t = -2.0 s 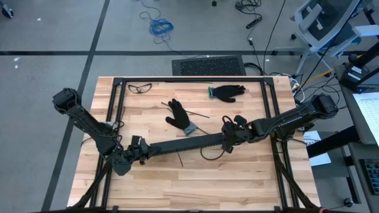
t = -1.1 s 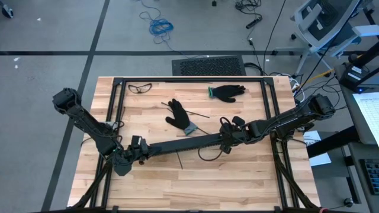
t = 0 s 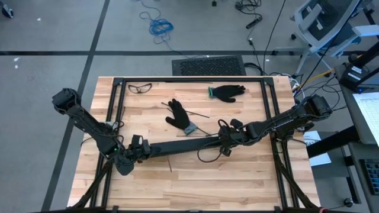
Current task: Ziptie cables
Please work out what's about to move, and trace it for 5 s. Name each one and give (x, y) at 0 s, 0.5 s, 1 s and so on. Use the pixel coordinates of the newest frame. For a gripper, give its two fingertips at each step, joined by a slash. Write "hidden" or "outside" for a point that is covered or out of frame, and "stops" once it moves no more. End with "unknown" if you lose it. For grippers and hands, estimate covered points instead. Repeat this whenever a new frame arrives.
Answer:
flat black cable duct cover: (189, 145) (189, 144) (190, 145) (188, 140) (182, 127) (175, 114) (169, 102) stops
slotted black cable duct: (179, 149) (179, 149) (178, 149) (178, 149) (177, 150) (177, 150) (177, 150) (179, 150) (186, 149) (194, 148) (197, 148)
multicolored cable bundle: (182, 149) (182, 149) (182, 149) (182, 149) (182, 149) (182, 149) (182, 149) (183, 149) (191, 149) (198, 149) (202, 149)
looped black zip tie: (169, 160) (169, 159) (168, 159) (166, 155) (163, 145) (162, 141) (162, 140) (164, 139) (173, 136) (182, 134) (186, 133)
robot's left gripper: (161, 149)/(161, 148) (161, 149)/(161, 148) (162, 150)/(162, 150) (162, 152)/(162, 152) (158, 143)/(158, 143) (146, 122)/(146, 122) (144, 119)/(144, 119) stops
robot's right gripper: (220, 140)/(222, 136) (221, 139)/(222, 134) (222, 138)/(224, 134) (222, 134)/(224, 130) (224, 135)/(226, 131) (210, 144)/(212, 140) (206, 144)/(206, 144) (195, 146)/(195, 146) (205, 146)/(205, 146) (215, 150)/(215, 150) (219, 150)/(219, 150)

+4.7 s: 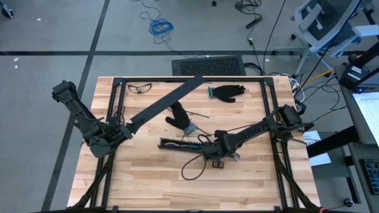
flat black cable duct cover: (168, 100) (168, 100) (168, 100) (173, 107) (183, 120) (192, 132) (195, 139) (193, 148) (195, 151) (197, 154) (199, 150)
looped black zip tie: (185, 133) (186, 133) (187, 137) (187, 140) (187, 142) (187, 144) (187, 146) (191, 154) (191, 161) stops
robot's left gripper: (144, 119)/(144, 119) (144, 119)/(144, 119) (144, 119)/(144, 119) (144, 118)/(144, 118) (151, 131)/(151, 131) (161, 137)/(161, 137) (165, 143)/(165, 143) (162, 158)/(162, 158) (162, 150)/(162, 150) (165, 151)/(165, 151) (168, 150)/(168, 150)
robot's right gripper: (217, 150)/(217, 150) (219, 150)/(219, 150) (220, 155)/(220, 155) (218, 151)/(218, 151) (227, 131)/(227, 131) (249, 112)/(249, 112) (251, 118)/(251, 118) (252, 115)/(252, 115) stops

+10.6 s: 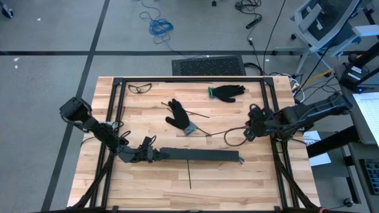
robot's right gripper: (247, 122)/(247, 122) (235, 142)/(235, 142) (232, 147)/(232, 147) (232, 149)/(232, 149) stops

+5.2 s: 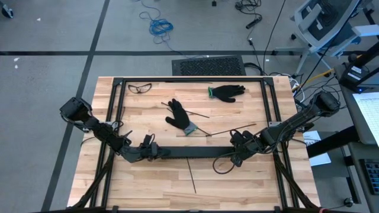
looped black zip tie: (191, 173) (191, 174) (192, 176) (193, 176) (193, 176) (193, 177) (193, 177) (193, 177) (193, 177) (194, 172) (190, 157)
robot's left gripper: (169, 153)/(170, 151) (167, 154)/(169, 152) (166, 154)/(169, 153) (164, 156)/(167, 155) (165, 156)/(168, 155) (163, 157)/(166, 156) (161, 157)/(164, 157) (155, 155)/(158, 155) (151, 146)/(153, 144) stops

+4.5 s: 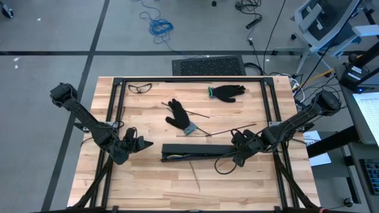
flat black cable duct cover: (201, 149) (200, 149) (200, 145) (200, 141) (200, 140) (204, 133) (205, 129) (204, 129) (205, 128) (204, 125) (203, 121)
looped black zip tie: (194, 172) (190, 157) (187, 150) (186, 147) (187, 143) stops
black glove with gray cuff: (181, 117) (181, 117) (181, 117) (181, 117) (181, 116) (183, 108) (184, 103) stops
straight black zip tie: (185, 110) (185, 110) (185, 110) (185, 110) (185, 109) (186, 105) stops
straight black zip tie: (189, 122) (189, 122) (189, 122) (189, 122) (189, 120) (191, 113) (192, 108) stops
robot's left gripper: (151, 145)/(153, 144) (151, 145)/(153, 144) (150, 145)/(153, 144) (150, 143)/(153, 142) (150, 142)/(153, 142) (151, 140)/(153, 140) (153, 137)/(155, 136) (156, 132)/(159, 131) (165, 115)/(169, 118) (171, 114)/(171, 120) (172, 119)/(172, 124)
robot's right gripper: (233, 150)/(233, 150) (233, 150)/(233, 150) (231, 149)/(231, 149) (232, 134)/(233, 131) (229, 135)/(233, 129) (231, 137)/(231, 136) (243, 129)/(243, 129) (233, 116)/(233, 116) (235, 118)/(236, 117) (235, 122)/(236, 120) (233, 122)/(234, 120)

